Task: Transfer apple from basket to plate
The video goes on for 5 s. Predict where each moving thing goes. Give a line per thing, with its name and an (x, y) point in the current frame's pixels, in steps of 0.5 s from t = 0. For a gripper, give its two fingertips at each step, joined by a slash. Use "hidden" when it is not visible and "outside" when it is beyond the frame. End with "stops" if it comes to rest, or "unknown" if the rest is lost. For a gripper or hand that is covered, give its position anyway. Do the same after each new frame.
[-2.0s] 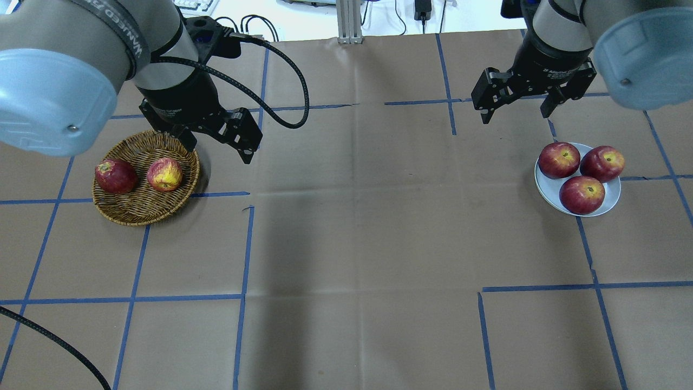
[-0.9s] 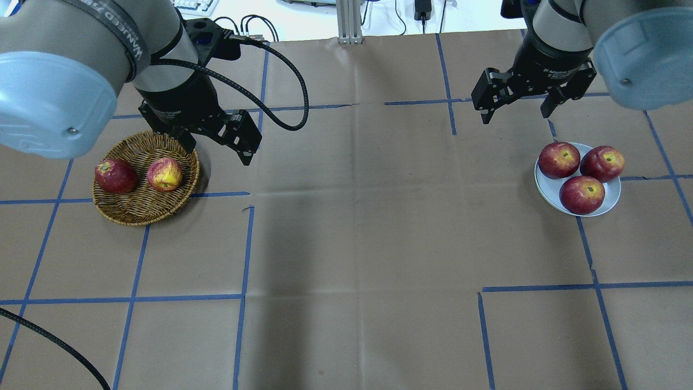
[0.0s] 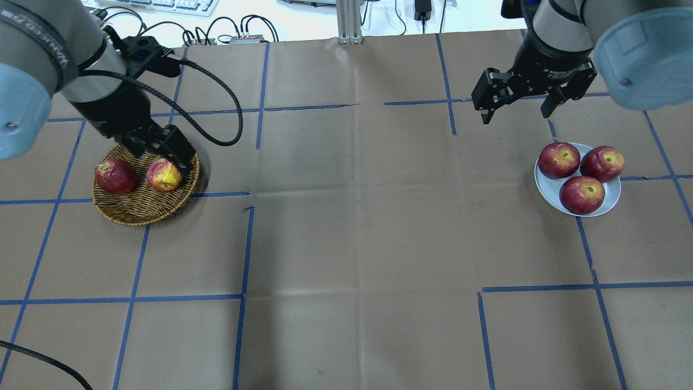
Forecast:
red-yellow apple: (165, 174) (165, 174) (165, 174) (164, 175) (163, 174) (183, 169) (237, 160) (293, 170) (349, 181) stops
robot's left gripper: (147, 154)/(192, 170) (128, 165)/(167, 176) (131, 173)/(166, 179) (140, 178)/(173, 183) (148, 178)/(178, 180) (160, 168)/(182, 170) (225, 159)/(249, 159) (311, 178)/(335, 179) (341, 183)/(364, 184) (339, 182)/(369, 183) (315, 158)/(356, 161)

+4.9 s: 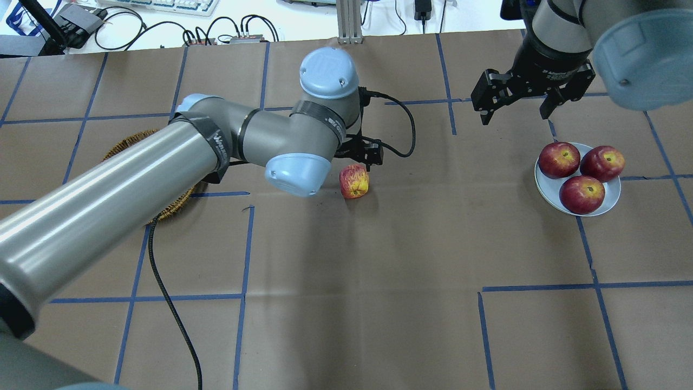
red-yellow apple: (354, 182) (354, 182) (354, 182) (354, 182) (354, 182) (354, 182) (354, 182) (357, 178) (396, 163) (470, 138) (546, 132)
robot's left gripper: (325, 164)/(365, 166) (251, 146)/(298, 151) (184, 159)/(238, 165) stops
robot's right gripper: (486, 120)/(540, 115) (484, 117)/(538, 112) (443, 113)/(494, 108) (377, 133)/(423, 131) (342, 159)/(381, 157) (340, 176)/(377, 174) (341, 184)/(377, 181) (345, 186)/(374, 184) (351, 163)/(377, 162) (425, 134)/(453, 132) (539, 134)/(569, 131)

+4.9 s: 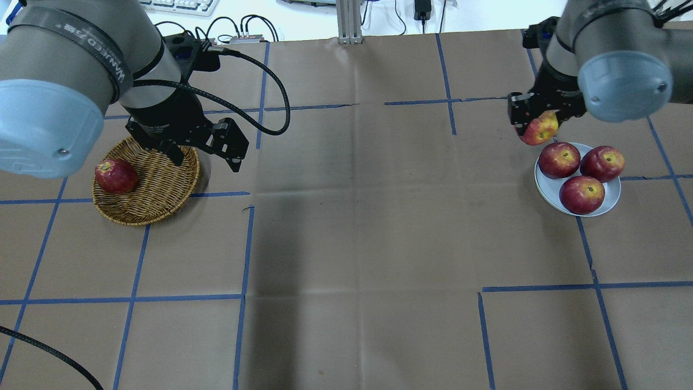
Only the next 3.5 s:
red-yellow apple: (539, 128) (577, 147) (603, 163) (598, 165) stops
robot's right gripper: (521, 131)/(551, 127) (592, 149)/(620, 145) (588, 165)/(615, 161) (585, 162)/(627, 155) (594, 127)/(640, 118) (535, 112)/(588, 106) (485, 123)/(541, 119) (484, 126)/(541, 123)

